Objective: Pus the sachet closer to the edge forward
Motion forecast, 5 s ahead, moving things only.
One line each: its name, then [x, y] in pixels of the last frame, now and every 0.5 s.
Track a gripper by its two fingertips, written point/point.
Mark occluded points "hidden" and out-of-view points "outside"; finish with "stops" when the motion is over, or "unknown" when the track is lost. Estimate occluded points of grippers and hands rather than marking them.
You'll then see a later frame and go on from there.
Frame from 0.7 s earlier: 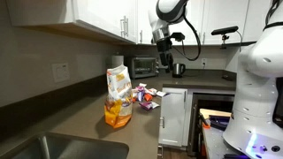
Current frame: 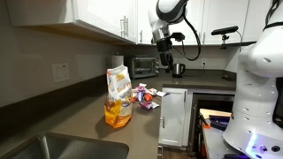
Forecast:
gripper: [172, 70]/[168, 73] [169, 69]/[163, 72] [166, 69]/[157, 71] [169, 71]/[159, 74] [169, 71]/[159, 75] [172, 75]/[161, 78] [176, 79]/[165, 81] [174, 80]/[163, 82] [176, 83]/[165, 85] [181, 86]/[169, 87] [179, 88]/[168, 86]

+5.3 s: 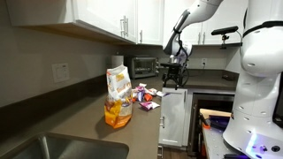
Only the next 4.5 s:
white and purple sachet: [162, 94] [162, 94] [162, 94] [162, 94] [160, 93] [157, 90] [152, 87] [146, 87] [152, 91] [154, 92]
gripper: [176, 90]/[165, 88] [170, 92]/[160, 89] [168, 95]/[158, 91] [165, 97]/[159, 94] [161, 94]/[158, 93] [156, 91]/[153, 90] [151, 88]/[149, 87] [145, 88]/[142, 86] [153, 87]/[145, 85] [160, 79]/[149, 78]

